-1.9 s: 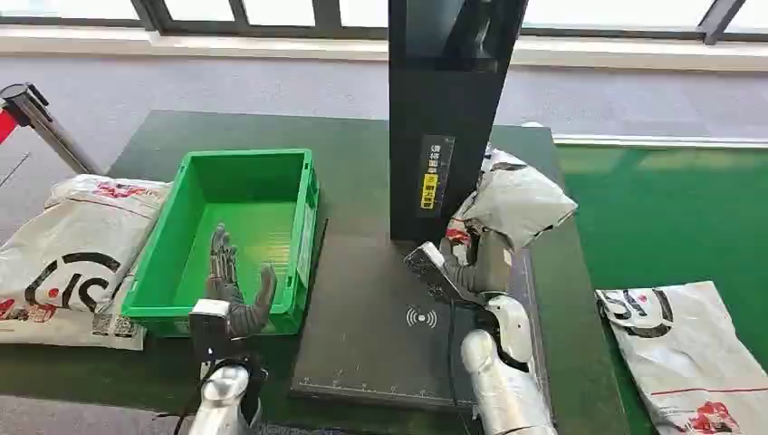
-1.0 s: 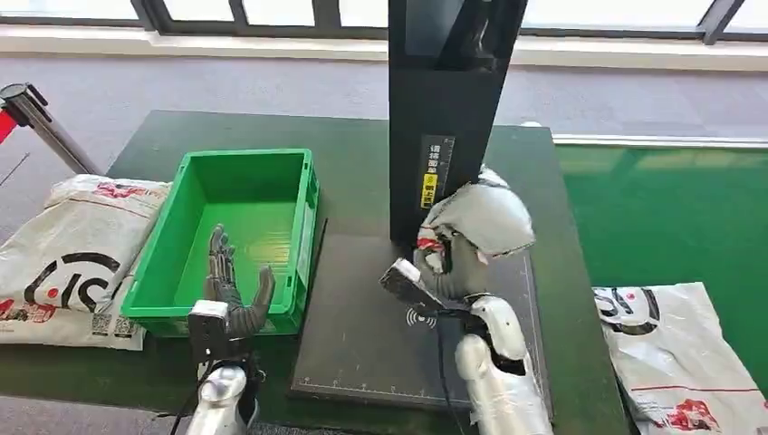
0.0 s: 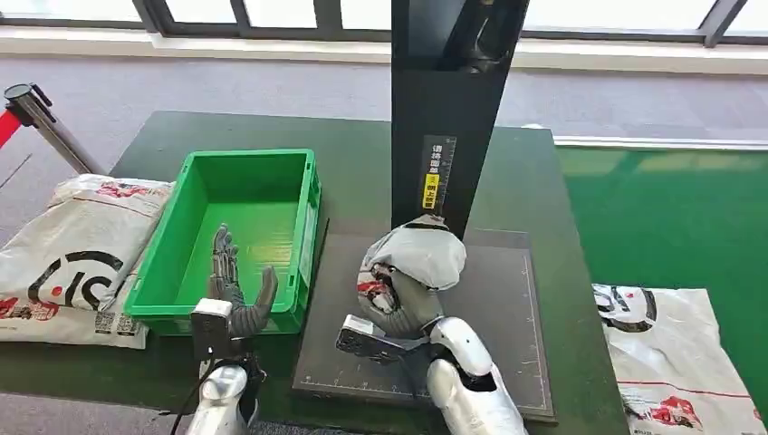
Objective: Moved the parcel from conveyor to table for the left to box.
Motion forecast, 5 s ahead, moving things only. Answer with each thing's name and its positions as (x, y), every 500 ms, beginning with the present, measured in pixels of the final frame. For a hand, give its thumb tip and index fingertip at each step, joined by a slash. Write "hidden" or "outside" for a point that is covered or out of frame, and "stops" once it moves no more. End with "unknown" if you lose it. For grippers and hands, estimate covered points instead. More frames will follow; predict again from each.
crumpled white parcel bag: (412, 258) (414, 254) (406, 246) (407, 242) (410, 245) (413, 248) (412, 249) (409, 250) (410, 247) (412, 247) (419, 253)
left robot hand: (270, 267)/(223, 225) (270, 267)/(223, 225) (270, 267)/(223, 224) (270, 265)/(224, 224) (271, 264)/(225, 223) (271, 262)/(225, 222) (272, 261)/(226, 221) (274, 260)/(228, 220) (310, 242)/(270, 189) (358, 221)/(329, 163) (372, 234)/(354, 176)
right robot hand: (362, 294)/(377, 266) (358, 290)/(384, 248) (371, 279)/(378, 237) (381, 266)/(384, 230) (385, 268)/(385, 234) (386, 264)/(387, 235) (385, 266)/(385, 240) (385, 277)/(380, 244) (381, 274)/(379, 239) (373, 269)/(374, 238) (374, 273)/(377, 247)

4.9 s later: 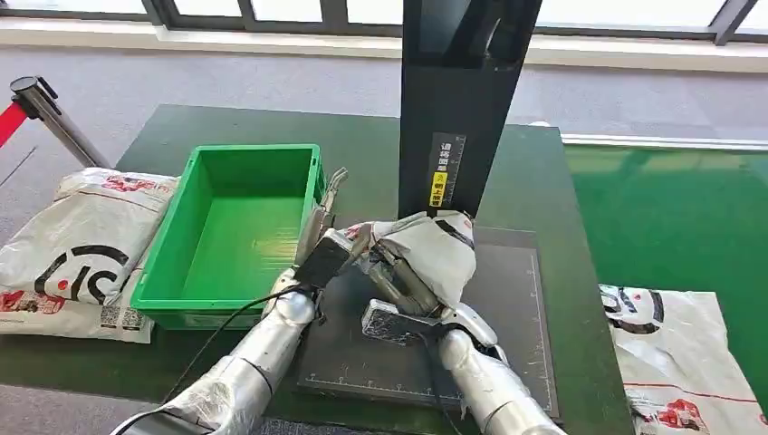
crumpled white parcel bag: (416, 251) (427, 262) (433, 268) (430, 271) (379, 244) (317, 210) (263, 188) (246, 215) stops
left robot hand: (367, 230)/(346, 171) (391, 254)/(388, 198) (403, 275)/(403, 248) (407, 281)/(402, 259) (362, 260)/(348, 241) (305, 232)/(282, 216) (250, 212)/(214, 194) (205, 221)/(143, 183) (177, 220)/(114, 198) (194, 217)/(124, 194) (213, 218)/(136, 190)
right robot hand: (372, 270)/(374, 245) (383, 284)/(386, 255) (391, 288)/(396, 263) (389, 295)/(392, 270) (389, 292)/(390, 265) (390, 286)/(389, 256) (391, 281)/(389, 249) (395, 281)/(395, 248) (461, 243)/(487, 207) (571, 209)/(629, 177) (645, 232)/(701, 199)

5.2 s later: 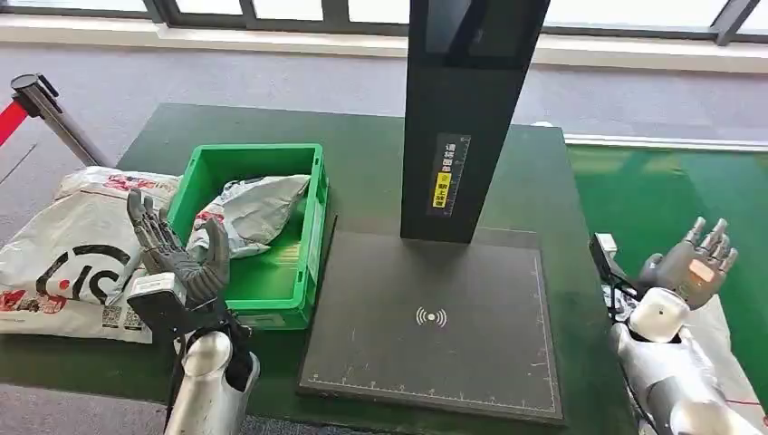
white parcel bag with black logo: (677, 370) (677, 370) (679, 371) (680, 372) (679, 371) (680, 345) (687, 303) (678, 280) (675, 268) (671, 241) (625, 186)
left robot hand: (214, 220)/(134, 191) (220, 230)/(144, 200) (226, 236)/(153, 207) (229, 240)/(158, 213) (232, 243)/(163, 216) (232, 244)/(163, 216) (230, 244)/(160, 216) (228, 243)/(160, 216) (228, 243)/(160, 216) (226, 244)/(157, 218) (218, 249)/(145, 225)
right robot hand: (656, 256)/(702, 220) (658, 287)/(711, 258) (663, 319)/(720, 310) (667, 333)/(717, 338) (666, 326)/(704, 331) (664, 295)/(695, 297) (664, 266)/(692, 263) (662, 246)/(687, 244) (665, 242)/(692, 239) (661, 229)/(690, 221) (599, 147)/(624, 160)

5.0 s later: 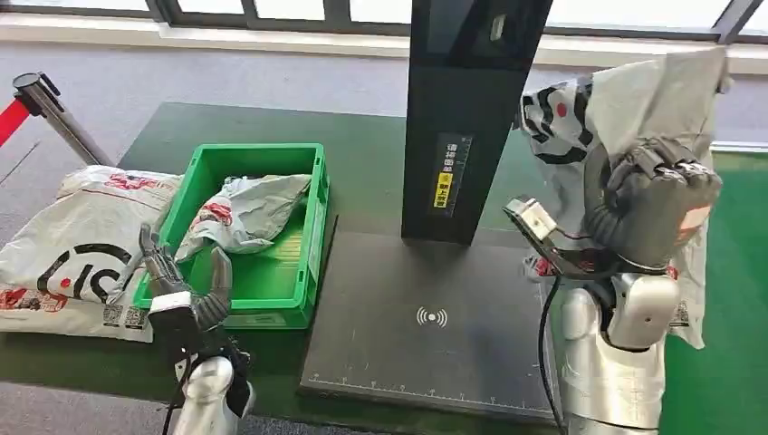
white parcel bag with black logo: (625, 186) (559, 312) (560, 314) (560, 314) (559, 313) (556, 313) (553, 315) (539, 309) (524, 302) (530, 308) (535, 315)
white parcel bag with red print: hidden hidden hidden hidden (765, 326) (764, 351) (762, 365) (760, 370) (757, 373) (754, 375) (750, 376)
left robot hand: (218, 249)/(145, 225) (221, 254)/(149, 230) (221, 256)/(150, 233) (240, 256)/(174, 227) (272, 253)/(212, 216) (283, 252)/(226, 212) (287, 253)/(230, 212) (287, 254)/(231, 213) (286, 253)/(230, 212) (285, 251)/(227, 211) (283, 249)/(224, 210)
right robot hand: (599, 147)/(624, 160) (588, 151)/(604, 192) (577, 156)/(594, 197) (586, 170)/(618, 172) (600, 221)/(657, 190) (583, 276)/(615, 249) (577, 280)/(597, 263) (568, 265)/(587, 248) (523, 242)/(535, 220) (454, 245)/(456, 221) (384, 248)/(377, 222)

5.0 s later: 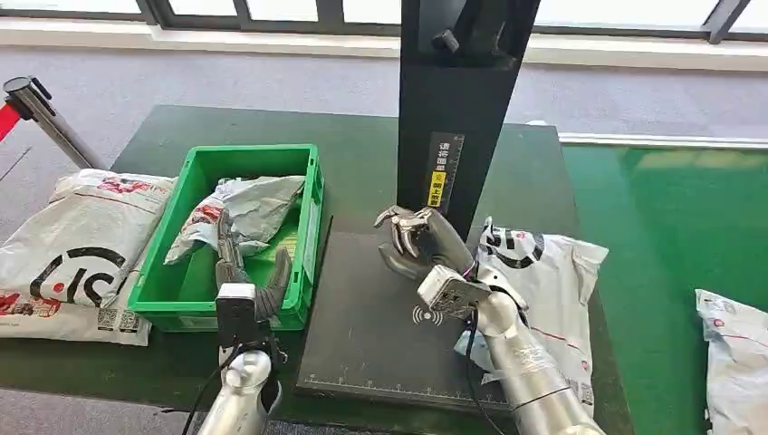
white parcel bag with black logo: (535, 315) (541, 316) (542, 316) (544, 316) (546, 316) (545, 318) (546, 319) (546, 321) (535, 333) (520, 322) (508, 292)
white parcel bag with red print: (750, 376) (745, 377) (739, 377) (733, 379) (726, 381) (718, 382) (709, 382) (702, 382) (695, 382) (690, 383) (685, 383)
left robot hand: (283, 249)/(224, 210) (280, 248)/(220, 208) (305, 244)/(245, 193) (387, 270)/(353, 210) (480, 303)/(480, 235) (503, 355)/(512, 298) (513, 387)/(526, 335) (512, 394)/(526, 358) (502, 393)/(511, 375) (459, 332)/(458, 316) (395, 232)/(386, 211)
right robot hand: (384, 248)/(377, 222) (398, 226)/(410, 227) (491, 164)/(503, 179) (602, 131)/(605, 153) (712, 108)/(706, 135) (708, 109)/(702, 134) (702, 112)/(696, 137) (698, 116)/(693, 141) (691, 118)/(687, 143) (697, 128)/(693, 153) (713, 142)/(707, 167)

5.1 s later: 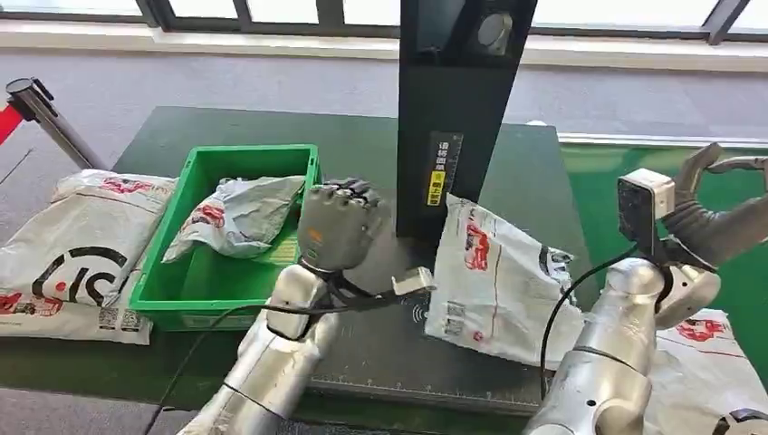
white parcel bag with black logo: (505, 286) (502, 296) (502, 296) (502, 296) (502, 297) (507, 303) (511, 309) (510, 311) (473, 289) (331, 191) (246, 132)
left robot hand: (383, 211)/(372, 190) (264, 180)/(234, 166) (331, 212)/(303, 158) (450, 261)/(433, 189) (467, 301)/(465, 232) (464, 318)/(466, 264) (461, 335)/(468, 296) (458, 339)/(468, 309) (429, 314)/(436, 284) (297, 249)/(280, 217) (217, 210)/(186, 178)
right robot hand: (716, 145)/(710, 169) (722, 151)/(715, 175) (714, 154)/(708, 178) (700, 145)/(695, 167) (693, 140)/(689, 163) (693, 136)/(689, 159) (692, 132)/(689, 155) (692, 130)/(690, 153) (696, 133)/(693, 156) (707, 145)/(702, 168) (714, 151)/(708, 175)

